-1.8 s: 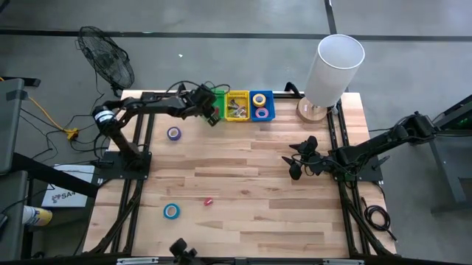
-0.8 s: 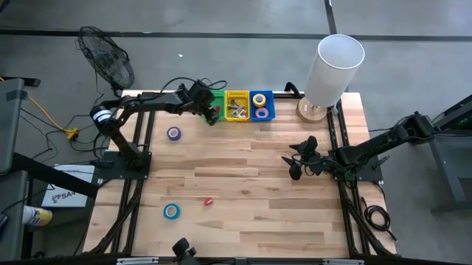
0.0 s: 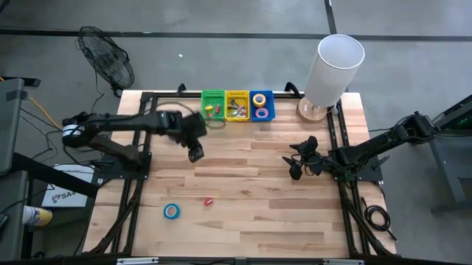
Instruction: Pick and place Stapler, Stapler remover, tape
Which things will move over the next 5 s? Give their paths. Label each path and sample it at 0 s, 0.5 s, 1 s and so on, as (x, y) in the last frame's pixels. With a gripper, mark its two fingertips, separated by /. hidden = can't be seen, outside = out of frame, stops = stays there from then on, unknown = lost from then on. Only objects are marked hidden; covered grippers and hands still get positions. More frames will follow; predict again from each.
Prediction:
robot's left gripper: (198, 142)/(202, 150) (195, 169)/(199, 178) (198, 188)/(201, 197) (203, 197)/(206, 206) (205, 198)/(207, 207) (208, 193)/(211, 202) (208, 195)/(211, 204) (208, 196)/(210, 201) (216, 167)/(217, 170) (214, 115)/(216, 117) (208, 102)/(211, 104)
robot's right gripper: (282, 157)/(289, 146) (282, 157)/(289, 147) (282, 157)/(289, 147) (282, 158)/(288, 147) (281, 166)/(285, 154) (282, 175)/(283, 161) (282, 174)/(283, 161) (282, 172)/(284, 159) (282, 171)/(284, 158) stops

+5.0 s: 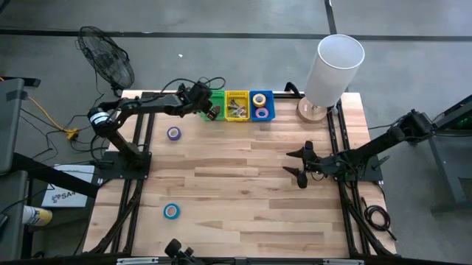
purple tape roll: (174, 133) (174, 133) (174, 133) (174, 133) (174, 133) (174, 133) (174, 133) hidden hidden (221, 133) (226, 139)
robot's left gripper: (208, 102)/(210, 104) (208, 102)/(212, 105) (201, 106)/(206, 111) (178, 123)/(183, 128) (168, 126)/(173, 130) (168, 126)/(174, 130) (167, 129)/(173, 133) (170, 132)/(171, 133) (195, 126)/(196, 127) (223, 126)/(223, 127) (228, 132)/(228, 134)
robot's right gripper: (282, 167)/(286, 155) (282, 167)/(286, 155) (282, 167)/(285, 155) (282, 167)/(286, 155) (282, 167)/(286, 155) (282, 167)/(286, 155) (282, 167)/(286, 155) (282, 165)/(286, 153) (281, 159)/(286, 147) (273, 151)/(277, 136) (246, 157)/(248, 142)

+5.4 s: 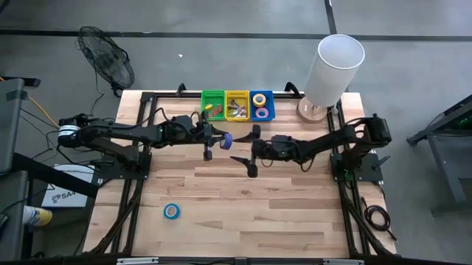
purple tape roll: (226, 141) (227, 141) (228, 141) (230, 141) (230, 143) (232, 140) (240, 127) (253, 109) (261, 102) hidden hidden
robot's left gripper: (228, 134)/(228, 136) (229, 134)/(229, 136) (231, 134)/(231, 136) (233, 134)/(233, 136) (233, 135)/(233, 136) (231, 132)/(232, 139) (225, 123)/(228, 131) (222, 121)/(225, 129) stops
robot's right gripper: (231, 156)/(233, 141) (227, 158)/(228, 143) (227, 160)/(227, 144) (227, 157)/(227, 145) (227, 152)/(227, 147) (227, 147)/(228, 146) (232, 133)/(233, 132) (247, 113)/(248, 113) (257, 105)/(258, 104) (258, 110)/(259, 109) (258, 112)/(260, 110)

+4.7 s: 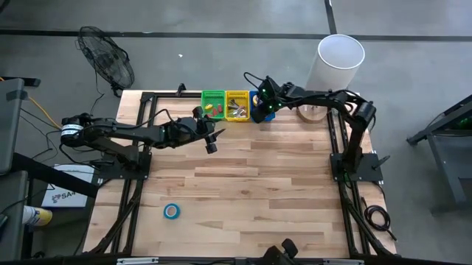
robot's left gripper: (221, 120)/(224, 128) (221, 120)/(224, 128) (221, 120)/(224, 128) (220, 120)/(223, 128) (208, 122)/(212, 130) (189, 149)/(190, 157) (177, 172)/(178, 179) (171, 185)/(172, 194) (170, 195)/(171, 204) (167, 195)/(168, 203) (173, 198)/(173, 206)
robot's right gripper: (258, 111)/(259, 111) (258, 112)/(260, 111) (260, 115)/(262, 114) (260, 115)/(265, 111) (261, 122)/(266, 115) (255, 148)/(259, 141) (249, 163)/(252, 155) (248, 174)/(250, 166) (248, 178)/(249, 169) (248, 181)/(250, 172) (249, 183)/(251, 175)

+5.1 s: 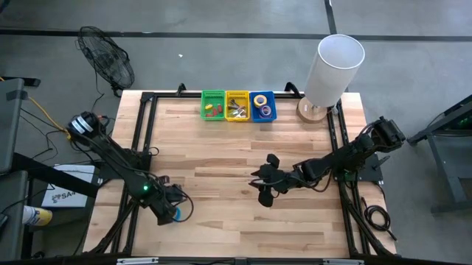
light blue tape roll: (173, 213) (171, 212) (185, 201) (201, 187) (227, 168) (236, 162) (239, 159) (240, 160) (241, 158) (245, 145) (257, 116)
robot's left gripper: (173, 198)/(173, 207) (172, 200)/(172, 208) (173, 201)/(173, 203) (200, 179)/(201, 181) (227, 161)/(227, 163) (238, 149)/(238, 151) (241, 150)/(241, 152) (241, 150)/(241, 153) (239, 148)/(240, 153) (224, 131)/(227, 140) (212, 129)/(215, 138)
robot's right gripper: (249, 184)/(251, 176) (249, 185)/(251, 177) (249, 187)/(251, 178) (246, 180)/(249, 171) (239, 177)/(239, 167) (240, 169)/(242, 160) (237, 172)/(238, 162) (237, 169)/(237, 166) (237, 166)/(237, 165) (240, 154)/(240, 152) (251, 120)/(252, 119)

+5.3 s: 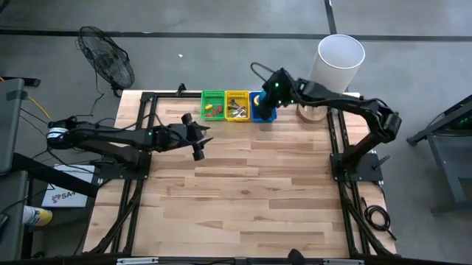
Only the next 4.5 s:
robot's left gripper: (210, 128)/(213, 137) (210, 130)/(212, 139) (203, 130)/(205, 139) (194, 132)/(196, 141) stops

